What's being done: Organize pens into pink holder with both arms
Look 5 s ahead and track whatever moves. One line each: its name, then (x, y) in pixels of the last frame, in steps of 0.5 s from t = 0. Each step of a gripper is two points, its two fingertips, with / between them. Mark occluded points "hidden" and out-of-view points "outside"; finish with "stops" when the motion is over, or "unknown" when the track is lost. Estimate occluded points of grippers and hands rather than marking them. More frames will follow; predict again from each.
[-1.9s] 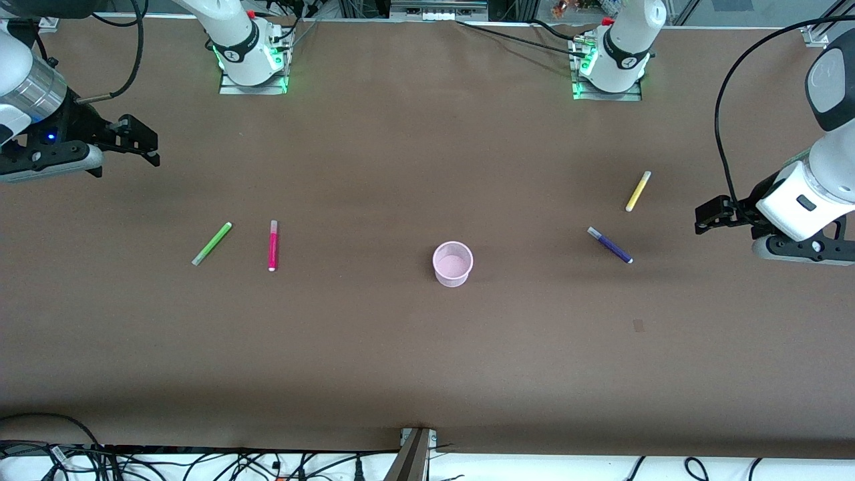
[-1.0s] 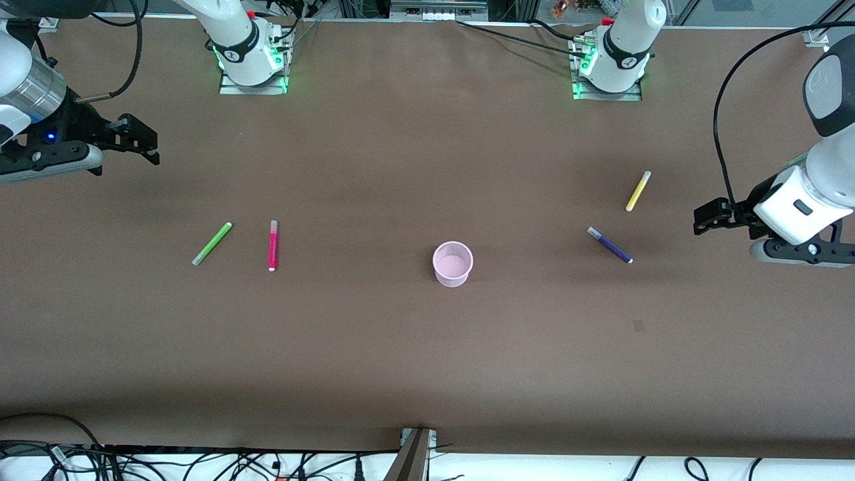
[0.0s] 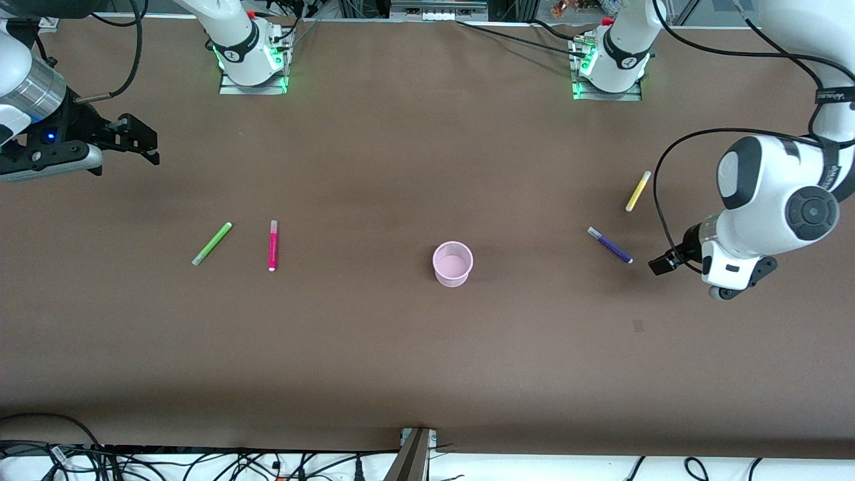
purple pen: (609, 244) (609, 244) (609, 244) (609, 244) (609, 244) (609, 244) (602, 252) (592, 263) (540, 264) (498, 268) (479, 269)
robot's left gripper: (652, 265)/(684, 244) (633, 273)/(654, 245) (626, 275)/(643, 247) (622, 273)/(639, 245) (608, 263)/(624, 237) (607, 259)/(618, 242) (614, 261)/(618, 256) (605, 275)/(609, 269) (543, 271)/(547, 264) (501, 277)/(506, 271) (483, 277)/(488, 272)
robot's right gripper: (103, 171)/(155, 161) (103, 171)/(155, 161) (101, 171)/(154, 161) (101, 171)/(154, 161) (101, 171)/(154, 161) (102, 171)/(155, 161) (102, 171)/(155, 161) (104, 173)/(156, 163) (128, 195)/(177, 186) (155, 212)/(200, 202) (189, 229)/(229, 222)

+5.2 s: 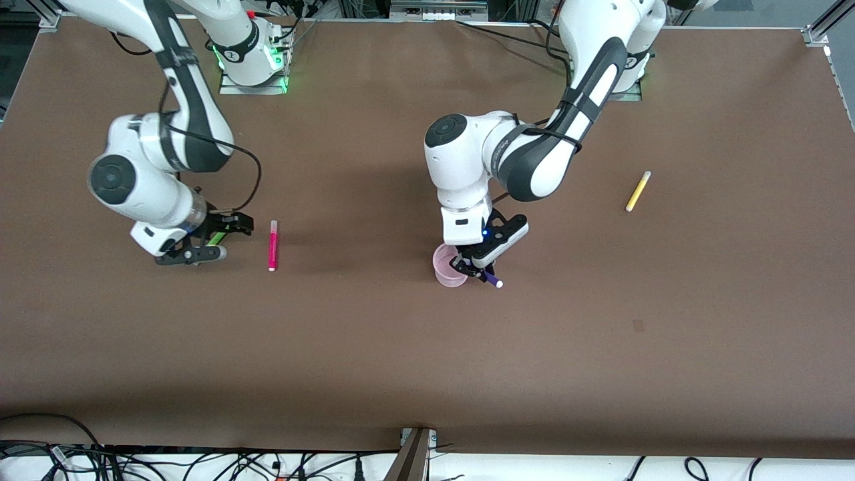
purple pen: (474, 269) (467, 269) (464, 269) (463, 269) (462, 269) (459, 269) stops
pink pen: (272, 246) (272, 246) (272, 246) (272, 246) (272, 246) (270, 244) (254, 239) (271, 233) (334, 229) (396, 224) (434, 249)
robot's left gripper: (481, 278)/(487, 274) (472, 280)/(478, 275) (471, 281)/(477, 276) (471, 281)/(476, 276) (470, 282)/(476, 277) (464, 285)/(480, 272) (462, 294)/(492, 270) (519, 296)/(555, 270) (601, 263)/(648, 246) (658, 246)/(708, 242) (676, 244)/(726, 242)
robot's right gripper: (210, 236)/(247, 232) (246, 252)/(279, 250) (254, 262)/(280, 260) (260, 263)/(278, 262) (261, 262)/(278, 261) (268, 258)/(274, 258) (252, 255)/(259, 255) (240, 249)/(248, 247) (324, 243)/(332, 240) (408, 235)/(415, 233) (438, 266)/(445, 264)

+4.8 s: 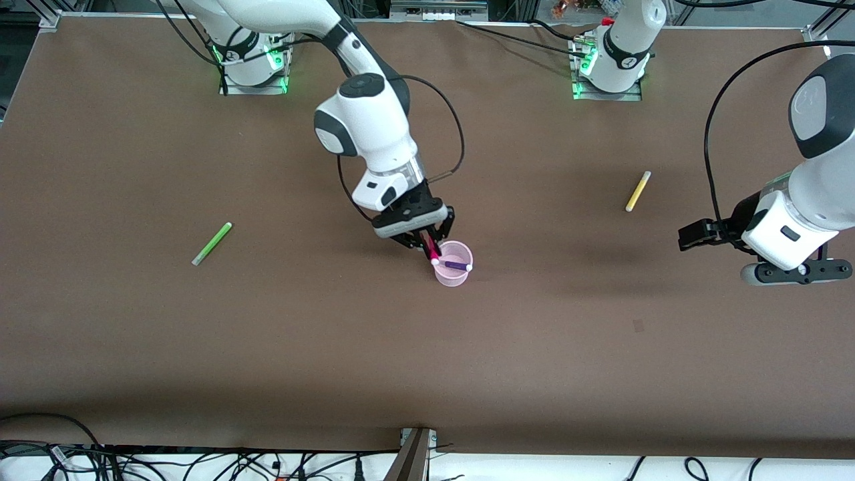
pink pen: (427, 243) (447, 260) (450, 271) (450, 274) (446, 268) stops
robot's left gripper: (681, 245)/(731, 243) (674, 243)/(723, 241) (677, 244)/(727, 242) (677, 243)/(726, 241) (676, 244)/(725, 242) (675, 244)/(724, 242) (677, 245)/(725, 243) (677, 245)/(725, 243) (693, 246)/(742, 246) (709, 239)/(761, 240) (708, 232)/(762, 235)
robot's right gripper: (430, 257)/(438, 255) (448, 272)/(455, 271) (450, 283)/(457, 281) (451, 286)/(458, 284) (446, 285)/(470, 279) (415, 277)/(459, 272) (349, 249)/(396, 250) (253, 216)/(302, 216) (150, 177)/(199, 171) (109, 167)/(161, 160) (98, 166)/(152, 159)

